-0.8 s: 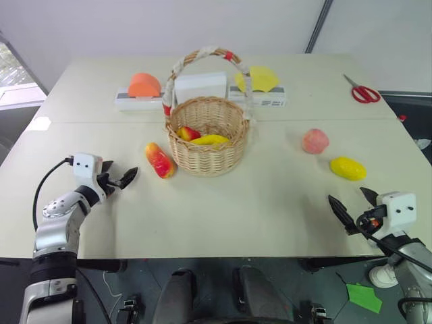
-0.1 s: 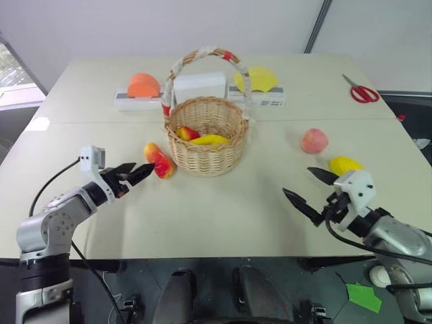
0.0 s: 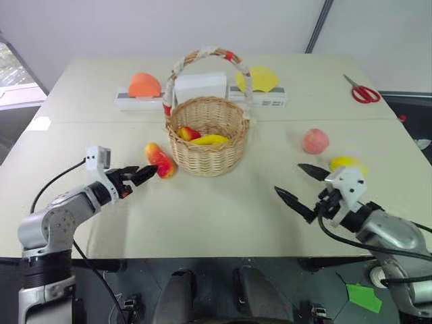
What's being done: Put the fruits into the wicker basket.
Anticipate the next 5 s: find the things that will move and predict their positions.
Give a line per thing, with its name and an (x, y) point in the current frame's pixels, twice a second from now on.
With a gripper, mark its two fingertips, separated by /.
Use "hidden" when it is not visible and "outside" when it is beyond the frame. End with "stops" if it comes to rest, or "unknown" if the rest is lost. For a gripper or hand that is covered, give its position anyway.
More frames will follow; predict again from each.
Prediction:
red-yellow mango: (161, 161) (168, 148) (176, 135) (201, 115) (215, 124) (225, 132) (223, 131) (221, 130) (224, 130) stops
pink peach: (315, 141) (315, 141) (315, 141) (315, 141) (315, 141) (315, 141) (278, 132) (225, 119) (211, 119) (215, 123) (215, 123)
left gripper: (158, 166)/(140, 167) (170, 155)/(154, 152) (182, 145)/(168, 137) (209, 128)/(196, 117) (221, 150)/(207, 130) (231, 170)/(216, 142) (207, 167)/(190, 143) (195, 165)/(176, 142) (212, 173)/(195, 147) (238, 188)/(224, 158) (243, 195)/(231, 164)
right gripper: (274, 186)/(297, 164) (259, 186)/(279, 160) (243, 185)/(261, 155) (232, 182)/(249, 151) (270, 161)/(291, 142) (302, 143)/(325, 135) (265, 140)/(282, 122) (210, 127)/(229, 106) (231, 139)/(253, 117) (300, 163)/(326, 147) (334, 168)/(357, 158)

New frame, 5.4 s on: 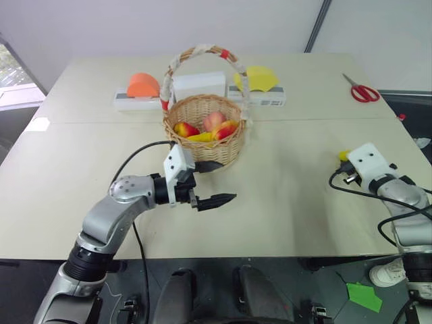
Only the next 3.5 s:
red-yellow mango: (225, 130) (223, 130) (223, 130) (223, 130) (247, 128) (334, 119) (341, 128) (341, 128)
pink peach: (215, 123) (211, 123) (211, 123) (211, 123) (233, 120) (322, 109) (326, 118) (325, 118)
yellow lemon: (353, 161) (284, 144) (214, 137) (184, 135) (204, 128) (288, 107) (297, 113) (297, 114)
wicker basket: (205, 122) (201, 122) (200, 122) (199, 122) (225, 118) (317, 104) (324, 113) (325, 113)
small red-yellow fruit: (187, 130) (182, 130) (181, 129) (178, 128) hidden (289, 104) (298, 111) (298, 111)
yellow banana: (203, 138) (201, 138) (202, 138) (201, 138) (223, 134) (307, 120) (314, 127) (314, 127)
left gripper: (237, 195)/(224, 165) (217, 183)/(202, 157) (204, 174)/(185, 151) (201, 167)/(181, 145) (204, 163)/(185, 142) (215, 161)/(197, 139) (207, 161)/(188, 142) (179, 167)/(158, 154)
right gripper: (342, 165)/(360, 155) (285, 140)/(305, 125) (234, 128)/(256, 104) (227, 112)/(247, 97) (257, 99)/(266, 96) (354, 95)/(366, 92) (332, 119)/(355, 113) (262, 157)/(287, 138)

